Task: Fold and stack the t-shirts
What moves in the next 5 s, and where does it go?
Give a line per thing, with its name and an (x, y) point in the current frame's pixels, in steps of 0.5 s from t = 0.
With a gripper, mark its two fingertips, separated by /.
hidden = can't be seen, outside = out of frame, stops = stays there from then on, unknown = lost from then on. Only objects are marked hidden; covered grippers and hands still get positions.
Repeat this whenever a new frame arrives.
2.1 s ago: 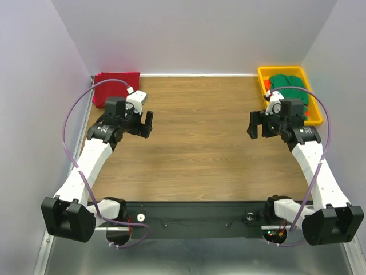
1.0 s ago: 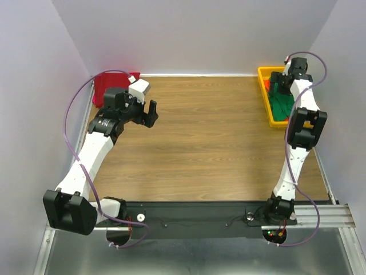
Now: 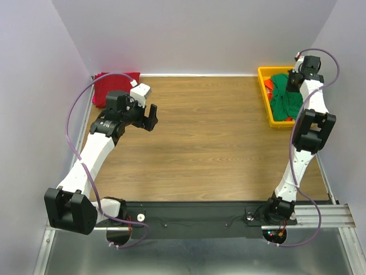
green t-shirt: (289, 96) (289, 94) (290, 91) (285, 86) (255, 73) (222, 95) (189, 141) (186, 144) (186, 144) (188, 140) (188, 140)
left gripper: (154, 104)/(142, 107) (154, 104)/(142, 107) (154, 105)/(142, 107) (151, 103)/(140, 105) (138, 92)/(127, 95) (141, 110)/(130, 111) (156, 146)/(145, 145) (155, 162)/(146, 161) (146, 170)/(143, 168) (143, 155)/(140, 154) (148, 151)/(145, 150)
right gripper: (289, 90)/(292, 91) (293, 83)/(296, 85) (297, 76)/(300, 77) (296, 65)/(298, 67) (273, 41)/(275, 44) (261, 72)/(266, 75) (256, 140)/(265, 143) (250, 157)/(259, 161) (246, 154)/(253, 160) (248, 137)/(253, 139) (226, 138)/(234, 142)

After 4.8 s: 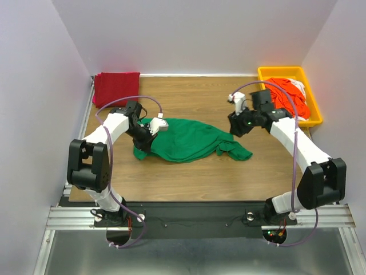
green t-shirt: (188, 140) (188, 140) (188, 140) (192, 139) (202, 131) (203, 122) (200, 111) (205, 98) (225, 122) (210, 166) (192, 175)
left gripper: (147, 152)/(144, 151) (148, 151)/(145, 150) (148, 151)/(145, 150) (144, 142)/(142, 140) (133, 120)/(130, 119) (127, 110)/(124, 109) (121, 96)/(119, 95) (112, 90)/(111, 89) (100, 102)/(98, 101) (118, 129)/(116, 128) (136, 132)/(133, 131)
right gripper: (232, 133)/(240, 136) (220, 144)/(227, 149) (223, 148)/(228, 151) (241, 133)/(243, 135) (265, 101)/(267, 102) (274, 83)/(276, 85) (286, 62)/(287, 64) (325, 44)/(327, 46) outside (254, 111)/(256, 112) (250, 106)/(252, 107)

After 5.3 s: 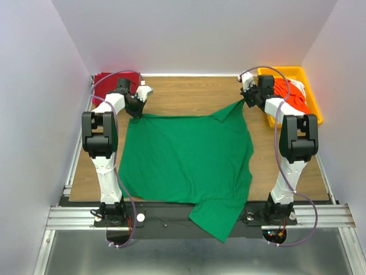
green t-shirt: (189, 162) (189, 156) (189, 156) (189, 155) (189, 155) (189, 155) (189, 155) (189, 155) (189, 155) (190, 154) (191, 149)
left gripper: (138, 117)/(136, 117) (136, 115)/(132, 115) (134, 113)/(130, 112) (136, 110)/(132, 110) (140, 108)/(136, 108) (144, 110)/(140, 110) (143, 109)/(139, 109) (142, 108)/(138, 108) (141, 109)/(137, 109) (140, 108)/(137, 108) (139, 107)/(136, 106)
right gripper: (244, 99)/(246, 101) (244, 92)/(246, 95) (244, 92)/(246, 95) (244, 92)/(246, 95) (244, 93)/(246, 95) (244, 94)/(246, 96) (244, 94)/(246, 96) (244, 94)/(246, 96) (244, 94)/(246, 97) (243, 92)/(246, 95) (244, 88)/(246, 90)

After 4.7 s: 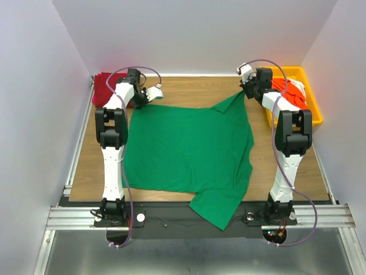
left gripper: (140, 108)/(137, 107) (138, 107)/(136, 106) (138, 105)/(136, 105) (139, 106)/(136, 105) (138, 104)/(136, 104) (138, 105)/(136, 105) (137, 103)/(135, 103) (137, 103)/(135, 103) (133, 105)/(130, 105) (131, 122)/(129, 122) (131, 134)/(127, 135)
right gripper: (243, 91)/(245, 93) (245, 87)/(247, 89) (245, 87)/(247, 89) (245, 87)/(248, 89) (245, 87)/(248, 89) (245, 87)/(248, 89) (245, 87)/(248, 89) (246, 88)/(248, 90) (251, 90)/(252, 92) (254, 113)/(256, 116) (250, 144)/(252, 146)

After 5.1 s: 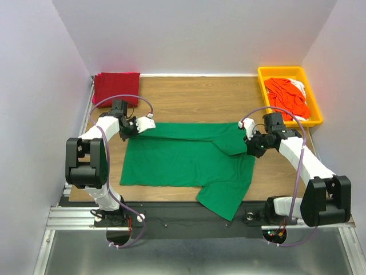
left gripper: (131, 136)/(127, 139) (132, 129)/(125, 132) (154, 133)/(145, 135) (157, 135)/(148, 137) stops
right gripper: (248, 152)/(251, 154) (246, 150)/(254, 152) (225, 156)/(235, 159) (217, 161)/(224, 163) (219, 144)/(223, 146) (221, 132)/(229, 136) (220, 136)/(232, 141) (219, 141)/(229, 144) (226, 132)/(232, 134) (225, 131)/(231, 133) (222, 135)/(229, 137)

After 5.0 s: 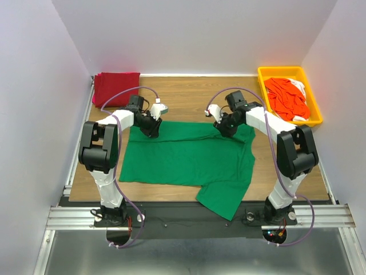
left gripper: (157, 136)/(150, 137) (157, 136)/(150, 137) (157, 136)/(150, 137) (157, 136)/(150, 138) (158, 137)/(151, 138) (182, 135)/(174, 137) (223, 142)/(216, 145) (236, 147)/(230, 149) (234, 148)/(229, 149) (237, 152)/(230, 154) (226, 158)/(216, 159)
right gripper: (222, 135)/(229, 137) (222, 137)/(228, 140) (223, 137)/(229, 139) (221, 144)/(226, 144) (224, 138)/(230, 136) (243, 128)/(249, 126) (249, 127)/(254, 125) (252, 126)/(256, 124) (253, 126)/(257, 124) (252, 126)/(256, 125) (246, 126)/(252, 125)

